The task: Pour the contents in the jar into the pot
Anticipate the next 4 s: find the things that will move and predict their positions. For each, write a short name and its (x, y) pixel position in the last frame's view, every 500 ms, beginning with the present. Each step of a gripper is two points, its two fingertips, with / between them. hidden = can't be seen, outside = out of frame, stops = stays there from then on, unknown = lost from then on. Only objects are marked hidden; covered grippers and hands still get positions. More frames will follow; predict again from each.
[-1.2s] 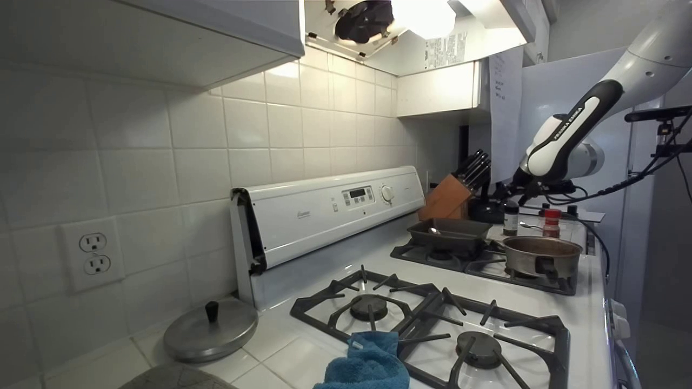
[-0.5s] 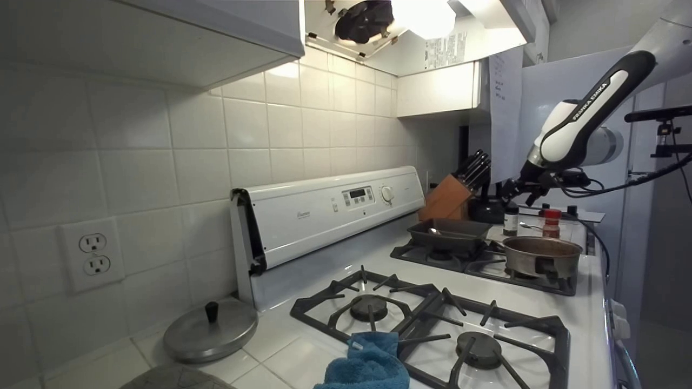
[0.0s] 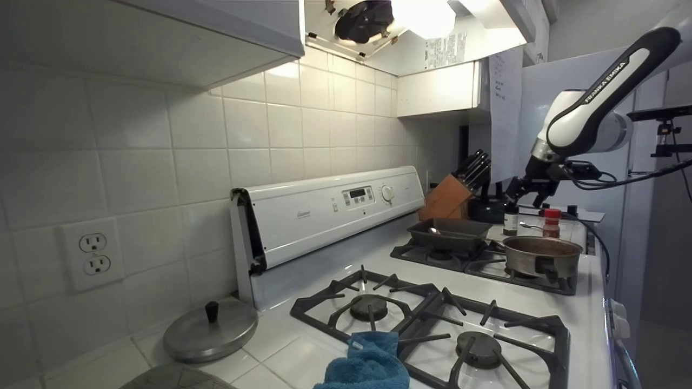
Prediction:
gripper: (535, 207)/(511, 209) (541, 208)/(518, 210) (548, 209)/(526, 214) (548, 210)/(526, 214) (549, 210)/(526, 214) (559, 213)/(535, 217) (563, 200)/(535, 203) (571, 193)/(540, 195) (575, 192)/(542, 193)

